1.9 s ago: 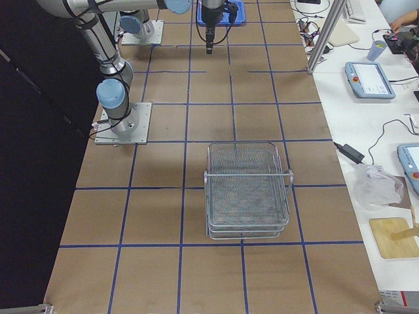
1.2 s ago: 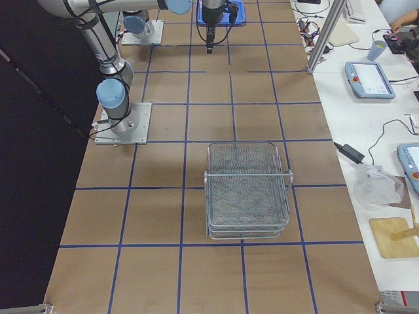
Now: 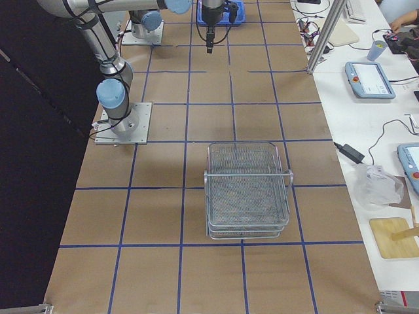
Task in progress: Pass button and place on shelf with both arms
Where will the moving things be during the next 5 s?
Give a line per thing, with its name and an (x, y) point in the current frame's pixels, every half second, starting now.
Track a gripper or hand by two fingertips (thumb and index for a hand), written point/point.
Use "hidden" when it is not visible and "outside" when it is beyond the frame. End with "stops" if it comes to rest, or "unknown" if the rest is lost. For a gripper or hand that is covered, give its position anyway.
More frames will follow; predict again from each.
robot's left gripper: outside outside (231, 6)/(219, 6) (227, 12)/(215, 11) (223, 15)/(217, 14) (223, 12)/(218, 12) (231, 10)/(225, 9) (236, 14)/(229, 13) (235, 20)/(228, 19) (230, 27)/(223, 26) (226, 30)/(219, 28)
robot's right gripper: (211, 40)/(209, 53) (211, 41)/(209, 53) (211, 41)/(210, 54) (211, 41)/(210, 54) (211, 41)/(209, 54) (211, 42)/(211, 55) (216, 33)/(223, 47) (214, 31)/(227, 43) (215, 36)/(230, 48) (217, 36)/(233, 46) (222, 38)/(240, 44)

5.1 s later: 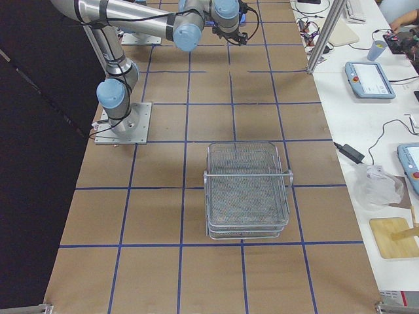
robot's left gripper: (226, 30)/(219, 29) (227, 30)/(220, 29) (227, 29)/(219, 28) (227, 28)/(219, 27) (227, 27)/(219, 27) (227, 26)/(219, 25) (226, 25)/(218, 24) (226, 25)/(218, 24) (226, 25)/(219, 24) (231, 22)/(215, 21) (231, 18)/(213, 17)
robot's right gripper: (222, 37)/(240, 43) (220, 35)/(238, 40) (220, 33)/(238, 37) (221, 30)/(239, 33) (220, 29)/(238, 32) (219, 28)/(237, 31) (218, 26)/(236, 29) (220, 27)/(234, 29) (222, 28)/(232, 29) stops

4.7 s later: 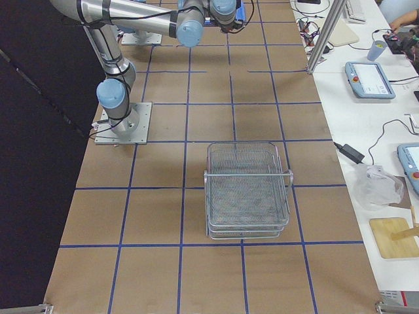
red push button: hidden hidden (241, 65) (241, 81) (241, 111) (242, 140) (243, 148) (244, 152) stops
human hand: (397, 29)/(392, 31) (393, 26)/(389, 25) (390, 23)/(386, 19) outside outside outside outside outside outside outside outside
robot's left gripper: (232, 20)/(214, 19) (230, 15)/(212, 14) (226, 5)/(213, 8) outside/(217, 5) stops
robot's right gripper: (224, 28)/(232, 29) (226, 33)/(234, 34) (237, 54)/(245, 56) (234, 95)/(243, 98) (236, 126)/(245, 129) (239, 140)/(247, 144) (241, 150)/(249, 155) (242, 152)/(249, 157) (242, 152)/(250, 158) (236, 143)/(251, 155) (221, 101)/(226, 119)

